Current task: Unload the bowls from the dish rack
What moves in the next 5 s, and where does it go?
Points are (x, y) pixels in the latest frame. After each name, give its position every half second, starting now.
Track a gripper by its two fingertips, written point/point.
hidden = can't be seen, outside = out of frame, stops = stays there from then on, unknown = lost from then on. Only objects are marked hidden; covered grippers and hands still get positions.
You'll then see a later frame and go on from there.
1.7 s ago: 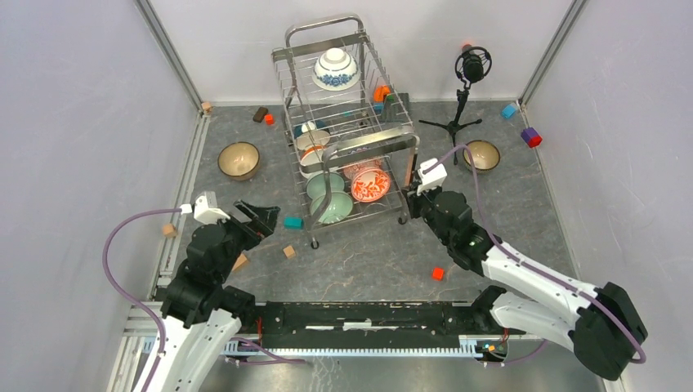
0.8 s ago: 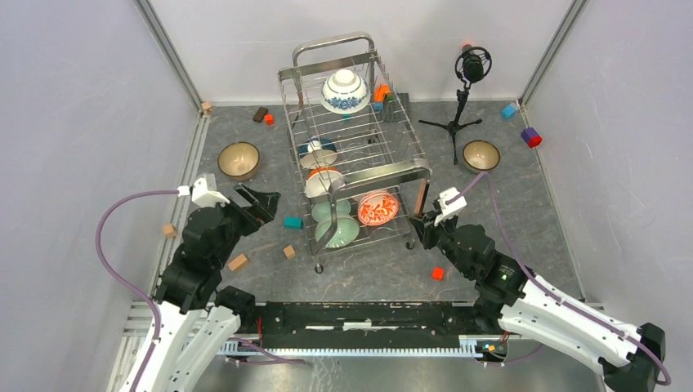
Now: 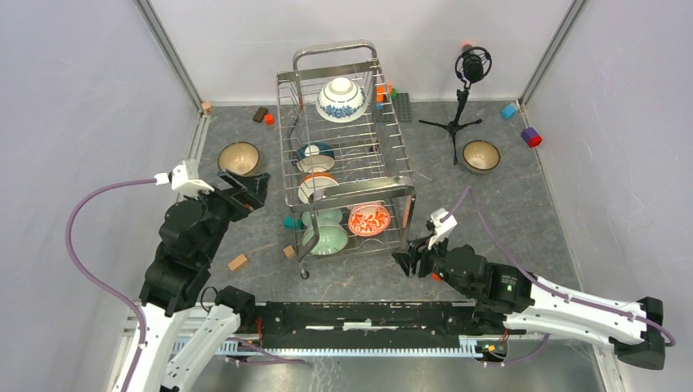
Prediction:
robot's left gripper: (243, 186)/(267, 174) (227, 147)/(251, 134) (265, 76)/(288, 64) (252, 90)/(277, 78) (252, 106)/(277, 93) (255, 111)/(281, 98) (256, 112)/(281, 99) (256, 111)/(282, 99) (259, 109)/(283, 97) (281, 107)/(297, 94) (300, 97)/(309, 81)
robot's right gripper: (392, 252)/(407, 243) (444, 187)/(477, 179) (405, 73)/(450, 65) (332, 76)/(366, 59) (322, 89)/(351, 69) (325, 91)/(348, 76) (327, 86)/(343, 76) (331, 85)/(347, 77) (339, 79)/(356, 74) (344, 75)/(358, 73) (346, 75)/(358, 75)

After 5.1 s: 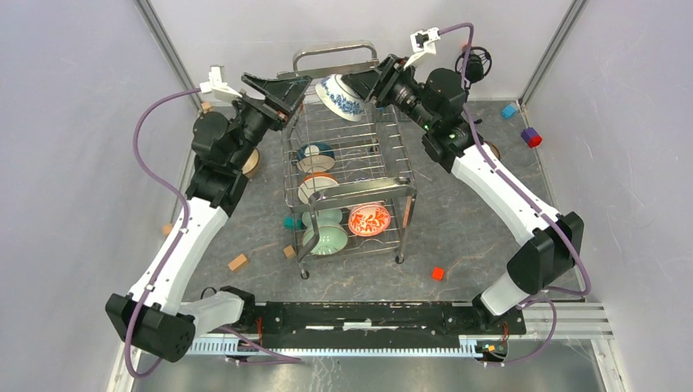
white bowl with blue flowers: (341, 96) (345, 94) (345, 93) (345, 93) (342, 89) (333, 62) (290, 78) (249, 110) (226, 152) (230, 210) (235, 227)
robot's left gripper: (305, 95)/(312, 79) (331, 99)/(335, 84) (336, 96)/(337, 88) (339, 87)/(339, 87) (339, 85)/(339, 85) (330, 57)/(330, 57) (292, 71)/(292, 71) (250, 112)/(250, 112) (244, 154)/(244, 154) (245, 206)/(245, 206) (251, 217)/(251, 217)
robot's right gripper: (347, 75)/(358, 75) (349, 73)/(359, 74) (351, 73)/(360, 74) (352, 73)/(360, 74) (363, 75)/(376, 75) (415, 76)/(429, 73) (439, 157)/(462, 157) (438, 196)/(463, 199) (440, 222)/(466, 230) (434, 237)/(459, 244) (433, 239)/(459, 244)

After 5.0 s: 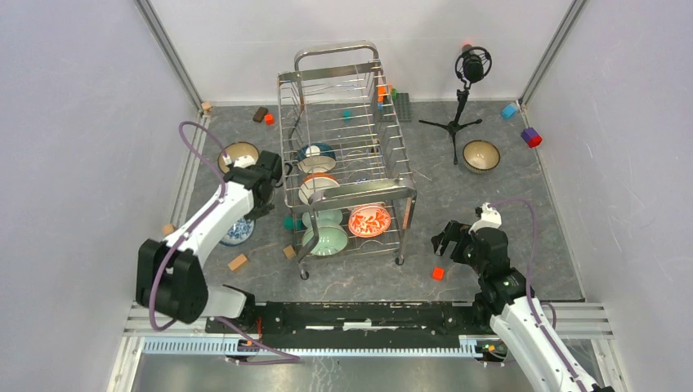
metal dish rack: (345, 161) (345, 161) (345, 161) (345, 161) (345, 161) (345, 161) (345, 161) (349, 157) (359, 146) (366, 142) (366, 142)
white bowl with blue flowers: (235, 227) (236, 217) (234, 208) stops
orange bowl: (318, 188) (318, 188) (318, 188) (318, 188) (318, 188) (318, 188) (318, 188) (321, 185) (328, 178) (336, 177) (336, 177)
pale green bowl: (322, 219) (322, 219) (322, 219) (322, 219) (322, 219) (322, 219) (322, 219) (326, 214) (339, 204) (348, 199) (348, 199)
pale green bowl: (325, 239) (325, 239) (325, 239) (325, 239) (325, 239) (325, 239) (325, 239) (331, 235) (349, 223) (361, 219) (361, 219)
red patterned bowl: (369, 220) (369, 220) (369, 220) (369, 220) (369, 220) (369, 220) (369, 220) (373, 212) (385, 195) (393, 188) (393, 188)
robot's left gripper: (251, 216)/(251, 216) (251, 209)/(251, 209) (248, 203)/(251, 201) (238, 204)/(259, 192) (237, 208)/(260, 188) (247, 217)/(267, 201) (251, 215)/(270, 200) stops
robot's right gripper: (433, 239)/(459, 244) (429, 238)/(454, 242) (429, 239)/(453, 243) (429, 239)/(454, 242) (417, 241)/(439, 235) (406, 254)/(420, 236) (404, 243)/(418, 222) (401, 228)/(415, 215) (425, 196)/(444, 194) (432, 193)/(459, 192) (404, 226)/(419, 207)

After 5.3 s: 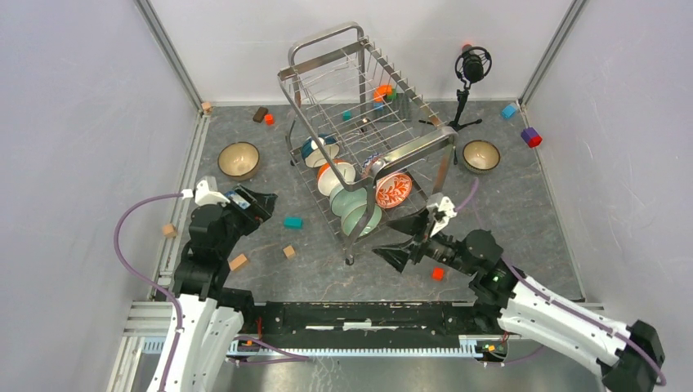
metal dish rack: (366, 142) (366, 142) (368, 139) (371, 136) (374, 135) (377, 139) (379, 145) (372, 153) (368, 158) (365, 161) (361, 155)
dark teal bowl: (319, 151) (319, 151) (319, 149) (321, 148) (322, 148) (324, 157) (326, 168) (317, 185) (315, 193) (315, 200) (313, 201)
orange bowl: (336, 177) (336, 177) (338, 174) (341, 172) (344, 171) (348, 178) (353, 187) (349, 200) stops
pale green bowl: (348, 199) (348, 199) (351, 196) (356, 191) (361, 188) (368, 195) (375, 202) (375, 212) (375, 216) (378, 217) (378, 208)
pale green bowl: (361, 219) (361, 219) (364, 214) (370, 209) (376, 204) (386, 209) (397, 215) (398, 221) (399, 223) (404, 221) (403, 208)
red patterned bowl: (393, 188) (393, 188) (396, 184) (399, 178) (402, 173) (406, 175) (411, 177) (405, 181) (402, 182) (400, 182) (394, 171)
blue zigzag bowl: (377, 168) (377, 168) (378, 164) (380, 158) (383, 155) (385, 159) (388, 164) (380, 172) (376, 175) (373, 177) (368, 171)
teal block: (292, 222) (292, 222) (292, 222) (292, 222) (292, 222) (292, 222) (292, 222) (292, 222) (293, 224) (299, 231) (303, 234)
robot's left gripper: (255, 210)/(275, 196) (254, 190)/(273, 176) (257, 163)/(276, 149) (275, 129)/(300, 126) (291, 111)/(305, 111) (296, 111)/(303, 112) (294, 137)/(302, 138) (283, 159)/(292, 159) (280, 170)/(289, 169) (281, 183)/(289, 181) (283, 189)/(290, 187)
robot's right gripper: (373, 246)/(386, 222) (364, 219)/(380, 204) (373, 208)/(382, 202) (390, 197)/(399, 192) (380, 210)/(397, 198) (379, 211)/(400, 198) (389, 205)/(414, 195) (404, 206)/(433, 198) (415, 210)/(441, 203) (419, 206)/(427, 204) (424, 190)/(431, 189)

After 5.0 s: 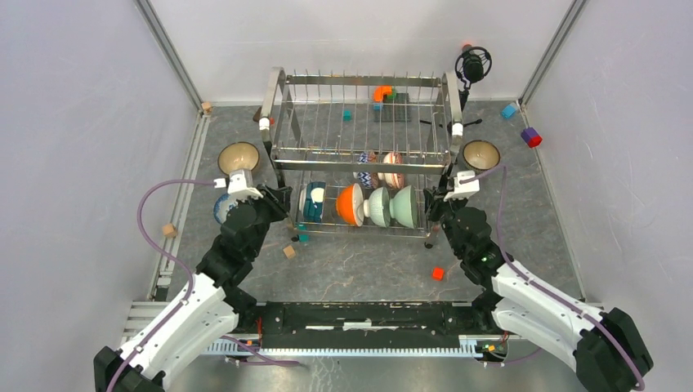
pale green bowl: (378, 207) (371, 196) (370, 194) (370, 194) (370, 194) (370, 194) (370, 194) (370, 194) (370, 194) (370, 194) hidden
pale green bowl: (403, 207) (397, 193) stops
red patterned bowl: (393, 170) (379, 160) stops
blue zigzag bowl: (367, 170) (355, 162) stops
robot's left gripper: (283, 190)/(290, 188) (279, 194)/(285, 191) (280, 194)/(286, 191) (262, 215)/(284, 203) (253, 222)/(273, 209) (259, 224)/(281, 212) (260, 226)/(281, 214) stops
robot's right gripper: (424, 189)/(431, 188) (413, 169)/(422, 168) (407, 175)/(436, 170) (420, 205)/(447, 196) (392, 236)/(409, 221) (361, 239)/(378, 223) (327, 224)/(344, 214) (315, 213)/(330, 209) (311, 198)/(325, 195) (306, 205)/(315, 202) (305, 206)/(310, 204)

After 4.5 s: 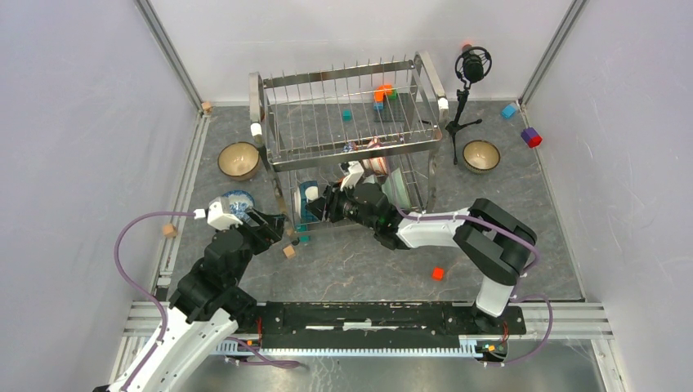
dark teal bowl: (307, 201) (306, 201) (305, 201) (306, 203) (309, 204) (314, 203) (320, 206) (328, 210) (342, 230) (366, 249) (385, 254)
robot's left gripper: (264, 226)/(283, 215) (265, 226)/(284, 216) (265, 226)/(284, 216) (265, 226)/(284, 216) (270, 217)/(289, 208) (289, 201)/(297, 198) (289, 201)/(296, 198) (278, 206)/(293, 200) (263, 219)/(283, 209) (257, 237)/(274, 227) (275, 246)/(296, 238)
robot's right gripper: (306, 205)/(315, 202) (305, 206)/(310, 204) (307, 206)/(309, 205) (309, 206)/(310, 205) (312, 206)/(313, 205) (314, 203)/(315, 203) (318, 201)/(318, 201) (329, 208)/(329, 208) (346, 234)/(346, 234) (361, 271)/(361, 270) (383, 273)/(383, 273)

